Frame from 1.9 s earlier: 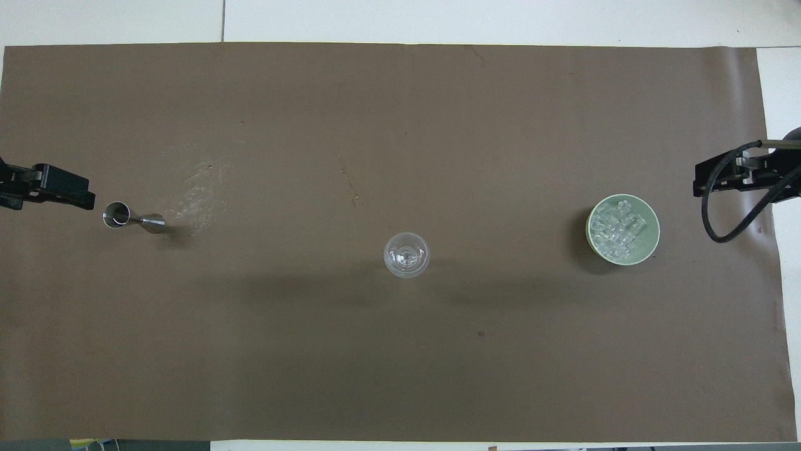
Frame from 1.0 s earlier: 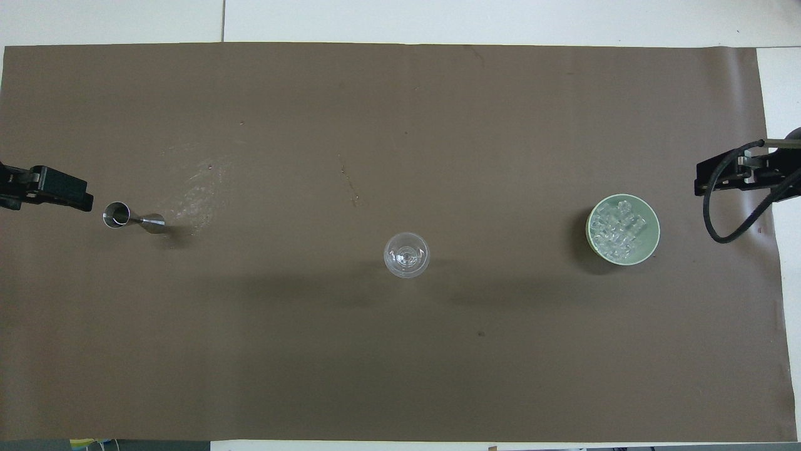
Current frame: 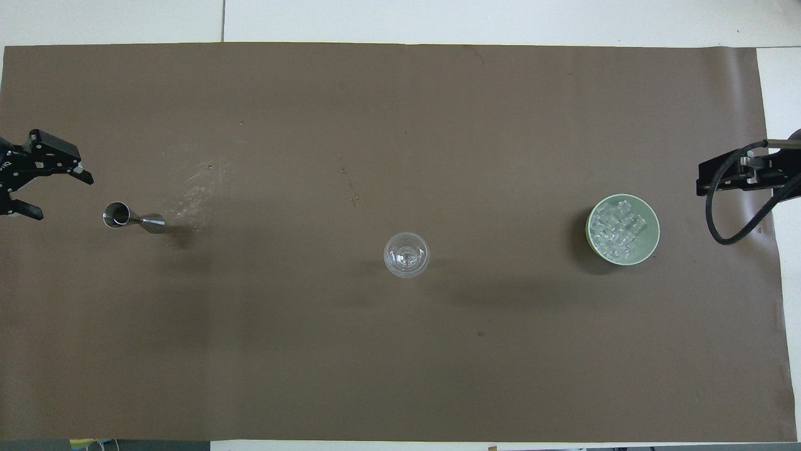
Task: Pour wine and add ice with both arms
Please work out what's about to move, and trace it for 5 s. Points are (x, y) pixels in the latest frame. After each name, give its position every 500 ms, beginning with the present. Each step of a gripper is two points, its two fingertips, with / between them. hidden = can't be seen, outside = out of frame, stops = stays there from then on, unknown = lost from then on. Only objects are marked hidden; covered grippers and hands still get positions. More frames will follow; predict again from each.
robot's left gripper: (87, 180)/(40, 213) (94, 159)/(63, 204) (89, 153)/(73, 198) (93, 190)/(89, 236) (115, 210)/(121, 254) (126, 214)/(139, 255) (124, 209)/(145, 248) (129, 200)/(151, 238) (128, 201)/(151, 238) (140, 210)/(149, 223) (135, 209)/(141, 218)

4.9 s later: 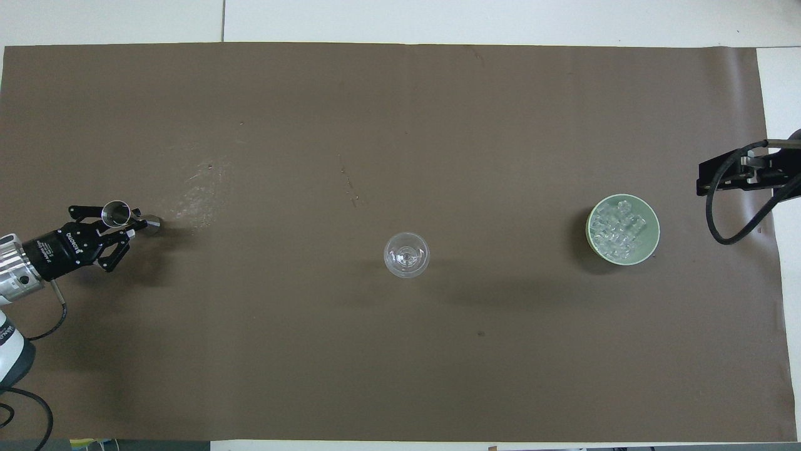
steel jigger: (130, 218) (142, 200) (175, 193) (233, 198) (288, 211) (334, 223) (358, 238) (374, 251) (373, 241) (381, 252) (383, 253)
robot's left gripper: (137, 212)/(143, 220) (139, 193)/(145, 203) (186, 184)/(191, 196) (241, 191)/(244, 204) (303, 207)/(305, 220) (337, 218)/(338, 231) (355, 229)/(355, 243) (360, 240)/(359, 253) (359, 229)/(357, 242) (362, 235)/(359, 248) (364, 238)/(360, 251)

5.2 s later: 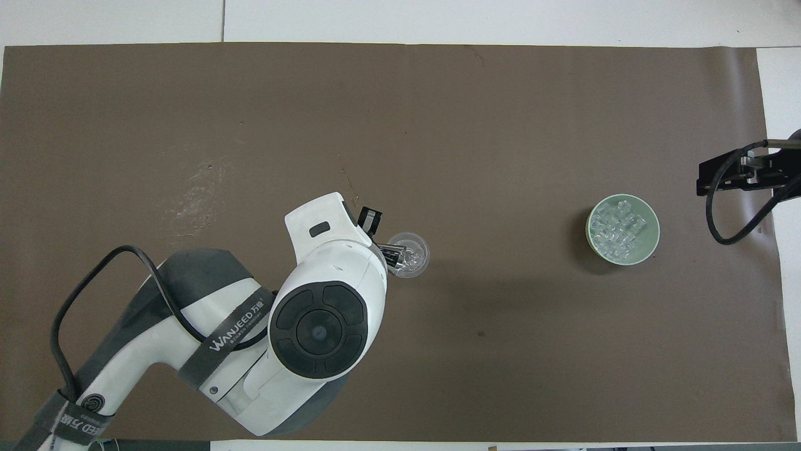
steel jigger: (384, 253) (384, 248) (389, 248) (389, 253) (358, 226) (295, 178) (211, 162) (168, 169) (148, 194) (159, 207) (160, 211)
robot's left gripper: (364, 236)/(360, 248) (362, 229)/(357, 241) (367, 230)/(361, 241) (368, 235)/(364, 248) (346, 219)/(344, 232) (292, 175)/(293, 188) (208, 157)/(212, 169) (166, 165)/(172, 175) (151, 187)/(159, 194) (161, 201)/(169, 207) (158, 201)/(172, 212)
robot's right gripper: (776, 192)/(703, 187) (776, 192)/(703, 187) (776, 192)/(703, 187) (775, 192)/(702, 187) (770, 205)/(697, 200) (698, 217)/(641, 214) (664, 228)/(615, 227) (651, 228)/(606, 228) (638, 237)/(603, 238) (636, 238)/(604, 239) (631, 239)/(604, 239)

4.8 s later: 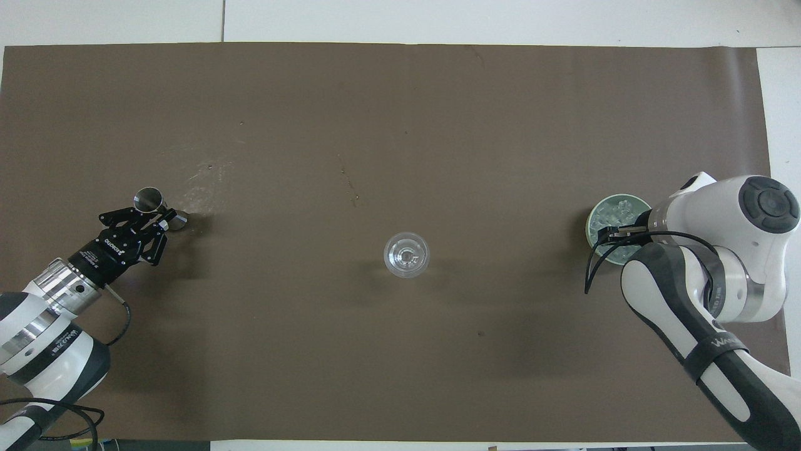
robot's left gripper: (163, 203)/(170, 209) (143, 197)/(175, 222) (149, 208)/(177, 244) (134, 212)/(156, 254) (93, 192)/(103, 240) (36, 160)/(24, 211) (101, 138)/(59, 175) (120, 170)/(62, 189) (87, 199)/(20, 207) (87, 212)/(19, 217) (85, 205)/(16, 209)
robot's right gripper: (634, 238)/(603, 239) (630, 239)/(605, 239) (631, 238)/(604, 238) (628, 237)/(606, 238) (627, 237)/(608, 238) (625, 237)/(610, 238) (624, 236)/(611, 237) (638, 227)/(624, 227) (576, 212)/(559, 211) (476, 222)/(458, 220) (401, 228)/(385, 226)

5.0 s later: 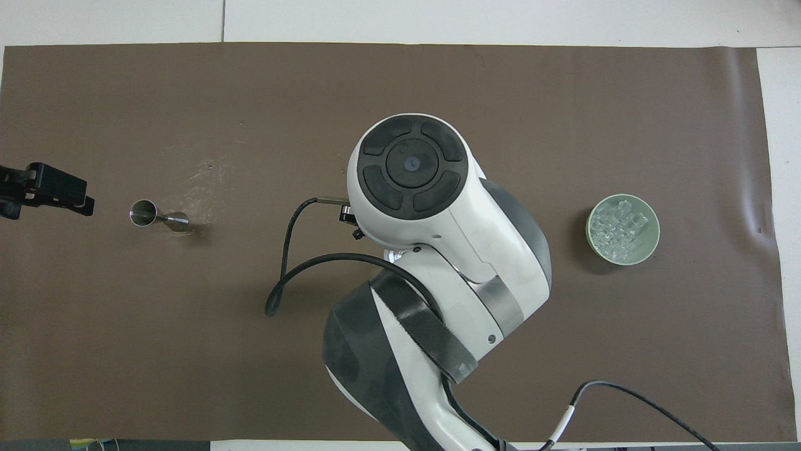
robot's right gripper: (402, 228)/(386, 225) (409, 244)/(393, 241) (414, 251)/(399, 249) (424, 255)/(394, 250) (430, 252)/(395, 246) (547, 192)/(485, 177) (720, 171)/(653, 156) (777, 176)/(706, 169) outside/(763, 194) outside/(741, 202) outside/(735, 198)

